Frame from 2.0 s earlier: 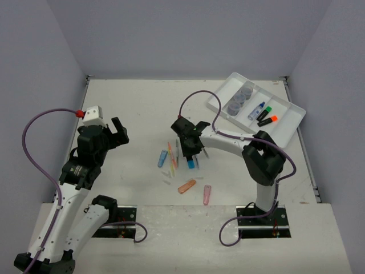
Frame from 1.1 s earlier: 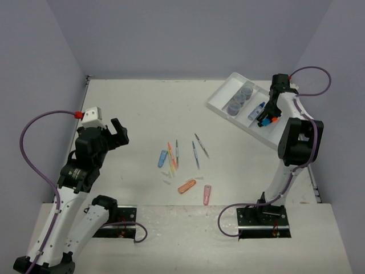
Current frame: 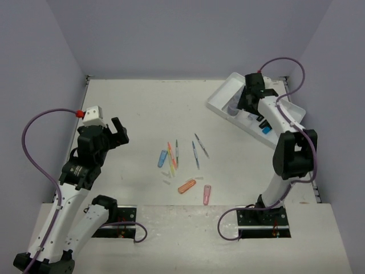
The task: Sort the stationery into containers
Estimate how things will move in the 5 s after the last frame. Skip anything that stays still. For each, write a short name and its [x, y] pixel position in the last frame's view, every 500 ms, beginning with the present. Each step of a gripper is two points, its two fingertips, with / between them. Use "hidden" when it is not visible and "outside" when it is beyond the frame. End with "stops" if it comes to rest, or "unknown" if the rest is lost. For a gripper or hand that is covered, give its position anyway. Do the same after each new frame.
thin dark grey pen: [202, 146] [202, 146] [202, 146] [202, 146] [204, 143] [216, 135] [223, 133] stops
robot's left gripper: [103, 134]/[125, 129] [103, 135]/[125, 130] [106, 136]/[128, 130] [106, 135]/[127, 130] [106, 135]/[127, 130] [128, 143]/[148, 139] [158, 169]/[178, 163] [159, 180]/[171, 171] [157, 183]/[166, 177] [159, 185]/[167, 180] [162, 184]/[168, 180]
robot's right gripper: [244, 109]/[257, 113] [203, 136]/[219, 134] [205, 145]/[212, 143] [201, 146]/[206, 144] [202, 145]/[202, 145] [220, 130]/[221, 130] stops

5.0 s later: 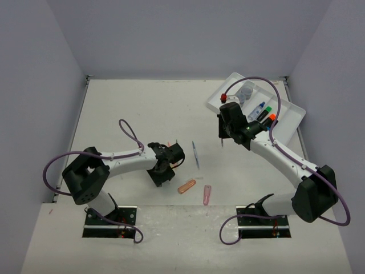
thin dark grey pen: [221, 132] [220, 133] [219, 133] [203, 132] [190, 150] [180, 155] [180, 151] [181, 151] [182, 150] [184, 148] [186, 148]
clear pen cap: [167, 182] [166, 182] [161, 184] hidden [169, 113] [169, 116] [174, 121] [179, 124] [180, 124] [181, 125] [184, 126]
robot's left gripper: [161, 185]/[168, 180] [163, 184]/[167, 181] [164, 184]/[164, 184] [158, 122]/[158, 122] [170, 115]/[170, 115] [170, 117]/[170, 117] [175, 122]/[175, 122] [180, 125]/[180, 125] [180, 126]/[180, 126] [182, 126]/[182, 126] [184, 128]/[184, 128]
robot's right gripper: [222, 130]/[222, 130] [221, 131]/[221, 131] [220, 132]/[221, 132] [206, 134]/[206, 133] [190, 150]/[190, 150] [180, 156]/[180, 155] [179, 151]/[180, 151] [181, 152]/[181, 151] [182, 150]/[182, 150] [183, 148]/[183, 148] [185, 148]/[185, 148]

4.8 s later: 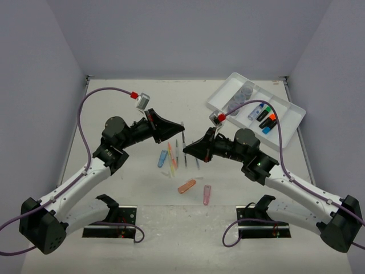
thin dark grey pen: [184, 148] [189, 146] [191, 147] [190, 146] [187, 145] [186, 146] [186, 148] [186, 148] [186, 147] [186, 145] [185, 136]
clear pen cap: [182, 126] [187, 128] [189, 128] [189, 129] [187, 131] [185, 131] [185, 132] [185, 132] [184, 131] [183, 129] [175, 136]
robot's left gripper: [184, 127]/[184, 127] [188, 129]/[188, 129] [191, 130]/[191, 130] [191, 131]/[192, 133] [191, 136]/[191, 136] [187, 132]/[188, 138] [186, 119]/[189, 125] [189, 124]/[189, 125] [189, 123]/[189, 123] [186, 122]/[186, 122] [184, 127]/[184, 127]
robot's right gripper: [184, 148]/[184, 148] [189, 146]/[189, 146] [191, 146]/[192, 146] [190, 146]/[190, 146] [185, 148]/[187, 145] [181, 149]/[181, 148] [182, 152]/[183, 151] [183, 151]/[183, 150] [184, 149]/[185, 148] [183, 147]/[184, 146] [179, 133]/[179, 132]

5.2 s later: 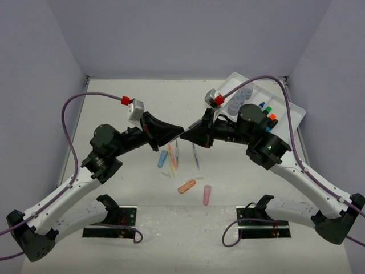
thin dark grey pen: [184, 131] [191, 135] [193, 140] [192, 149] [190, 152] [190, 151] stops
clear pen cap: [172, 140] [200, 132] [207, 133] [203, 141] [202, 142] [201, 141] [201, 140] stops
robot's left gripper: [183, 128]/[183, 128] [183, 126]/[183, 126] [182, 126]/[184, 131] [190, 136]/[191, 143] [196, 139]/[196, 146] [198, 142]/[198, 144] [198, 142]/[198, 143] [199, 139]/[199, 144] [199, 139]/[199, 143] [200, 137]/[200, 141] [197, 127]/[199, 141]
robot's right gripper: [181, 134]/[181, 133] [187, 137]/[188, 136] [189, 141]/[190, 140] [188, 153]/[188, 152] [187, 156]/[187, 155] [185, 156]/[186, 154] stops

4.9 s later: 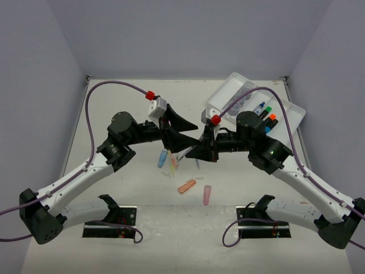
thin dark grey pen: [190, 149] [189, 147] [192, 148] [194, 147] [195, 146] [194, 143] [194, 139] [198, 135] [200, 137] [196, 148] [194, 153]
clear pen cap: [201, 138] [201, 137] [203, 137] [205, 136] [206, 135] [203, 129] [200, 124] [205, 120] [206, 122] [196, 133] [193, 139]
robot's left gripper: [198, 128]/[200, 141] [192, 125]/[197, 143] [179, 135]/[183, 158] [187, 145]/[189, 163] [191, 156]/[191, 157] [192, 154]/[192, 154] [193, 151]/[193, 151] [187, 138]/[192, 157] [169, 122]/[181, 137] [190, 115]/[197, 131] [201, 127]/[201, 127]
robot's right gripper: [186, 154]/[186, 153] [184, 152]/[185, 151] [188, 152]/[189, 151] [192, 153]/[192, 151] [192, 151]/[192, 150] [188, 154]/[190, 144] [186, 138]/[186, 137] [190, 134]/[191, 133] [195, 135]/[195, 134] [189, 150]/[189, 149] [189, 153]/[189, 152]

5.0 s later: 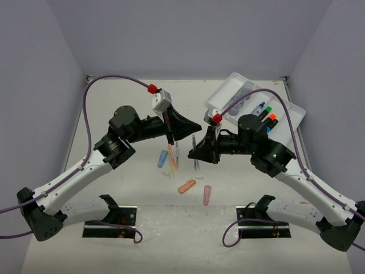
thin dark grey pen: [194, 153] [193, 148] [189, 151] [187, 153] [187, 153] [189, 151] [198, 141] [222, 131] [250, 123] [276, 116] [290, 124]
clear pen cap: [193, 139] [192, 134] [187, 137] [185, 139] [186, 139] [188, 136] [199, 127] hidden hidden hidden hidden
robot's left gripper: [201, 127]/[201, 127] [199, 135]/[199, 135] [187, 116]/[188, 116] [181, 110]/[190, 119] [184, 113]/[189, 118] [194, 123]/[195, 124] [191, 124]/[194, 128] [134, 119]/[158, 119] [120, 136]/[142, 136] [109, 135]/[131, 130] [117, 136]/[138, 134]
robot's right gripper: [189, 154]/[189, 153] [188, 147]/[189, 146] [184, 154]/[185, 153] [181, 153]/[182, 153] [181, 155]/[182, 154] [182, 152]/[182, 151] [183, 141]/[184, 141] [231, 119]/[232, 119] [259, 109]/[259, 109] [280, 111]/[281, 112] [292, 124]/[293, 125]

